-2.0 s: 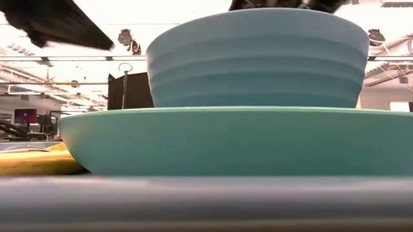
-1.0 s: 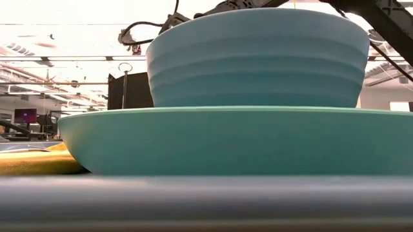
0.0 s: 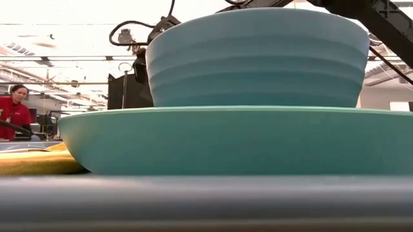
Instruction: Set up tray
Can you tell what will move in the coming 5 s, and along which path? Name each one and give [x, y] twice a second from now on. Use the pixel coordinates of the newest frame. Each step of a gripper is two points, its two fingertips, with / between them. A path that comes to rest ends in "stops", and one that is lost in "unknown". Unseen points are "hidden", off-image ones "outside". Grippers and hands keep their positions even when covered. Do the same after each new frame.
blue ribbed bowl: [257, 71] [257, 71] [257, 71] [257, 71] [257, 71] [257, 71] [257, 71] [260, 70] [262, 68] [265, 66] [277, 63]
robot's right gripper: [131, 118]/[134, 128] [130, 127]/[134, 136] [127, 125]/[131, 135] [122, 120]/[126, 131] [127, 130]/[132, 138] [122, 130]/[126, 140] [128, 135]/[133, 144] [139, 117]/[142, 127] [141, 125]/[144, 134] [151, 133]/[154, 142] [157, 134]/[160, 144]

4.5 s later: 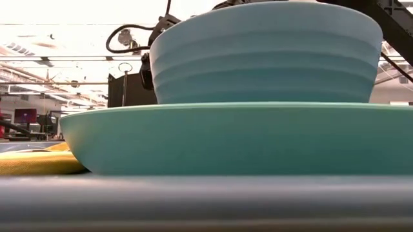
blue ribbed bowl: [265, 66] [277, 63] [288, 59] [288, 59] [301, 57] [307, 61] [299, 68] stops
green plate: [252, 139] [256, 138] [259, 137] [259, 137] [266, 135] [273, 133] [276, 134] stops
yellow cloth napkin: [52, 161] [52, 161] [52, 161] [52, 161] [55, 160] [61, 156] stops
metal fork: [42, 151] [45, 151] [47, 151] [47, 151] [56, 150] [65, 148] [65, 147] [61, 147] [59, 147] stops
robot's right gripper: [151, 133]/[154, 142] [157, 134]/[160, 144] [157, 126]/[160, 139] [143, 118]/[146, 130] [145, 140]/[149, 154] [137, 143]/[140, 154] [134, 149]/[137, 158] [128, 150]/[131, 157] [124, 148]/[126, 155] [119, 145]/[121, 152] [135, 128]/[138, 133]

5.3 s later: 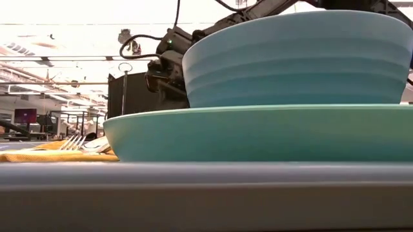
blue ribbed bowl: [297, 69] [297, 69] [294, 70] [294, 70] [294, 70] [294, 70] [294, 70] [312, 67] [322, 65] [325, 65] [327, 65]
robot's left gripper: outside outside outside outside outside outside outside outside [54, 2]/outside stops
robot's right gripper: [149, 133]/[151, 140] [147, 139]/[149, 147] [138, 157]/[139, 157] [139, 159]/[138, 156] [139, 159]/[138, 159] [136, 157]/[136, 157] [117, 143]/[117, 143] [120, 143]/[120, 143] [107, 134]/[107, 134] [97, 141]/[97, 141] [99, 151]/[99, 151]

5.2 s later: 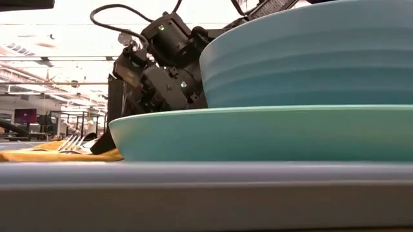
blue ribbed bowl: [328, 65] [328, 65] [328, 65] [332, 66] [342, 67] stops
green plate: [280, 134] [280, 134] [280, 134] [283, 134] [292, 135] stops
robot's left gripper: [54, 4]/[53, 3] [53, 7]/[52, 5] [53, 7]/[52, 5] [54, 5]/[53, 3] [54, 5]/[53, 3] [54, 4]/[53, 2] [54, 6]/[52, 4] [50, 42]/[49, 39] outside outside outside
robot's right gripper: [94, 150]/[94, 150] [91, 150]/[91, 150] [106, 145]/[106, 145] [108, 146]/[108, 146] [104, 155]/[104, 155] [103, 154]/[103, 154] [101, 148]/[101, 148] [94, 118]/[94, 118] [202, 32]/[202, 32] [247, 33]/[247, 33] [245, 45]/[245, 45]

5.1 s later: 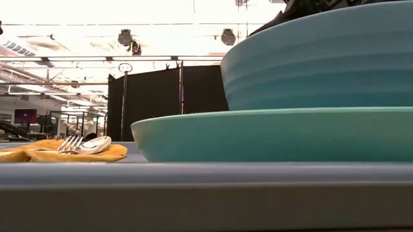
robot's left gripper: outside outside outside outside outside outside outside [59, 117]/[75, 93] [29, 141]/[50, 122] [36, 158]/[56, 143] [26, 171]/[47, 158]
robot's right gripper: [245, 45]/[245, 45] [246, 47]/[246, 47] [247, 48]/[247, 48] [247, 48]/[247, 48] [246, 49]/[246, 49] [245, 55]/[245, 55] [244, 54]/[244, 54] [251, 66]/[251, 66] stops

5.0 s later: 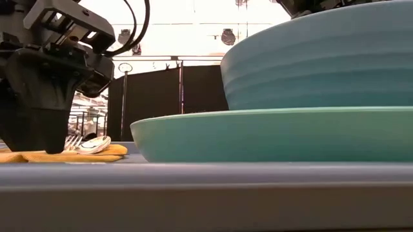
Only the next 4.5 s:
metal fork: [56, 147] [66, 146] stops
metal spoon: [83, 147] [92, 146] stops
robot's left gripper: [26, 171]/[47, 158] [51, 164]/[55, 162] [87, 156]/[87, 156] [89, 151]/[90, 150] [98, 120]/[100, 117] [108, 135]/[108, 134] [119, 153]/[120, 153] [125, 132]/[125, 132] [83, 139]/[92, 133] [73, 164]/[87, 161]

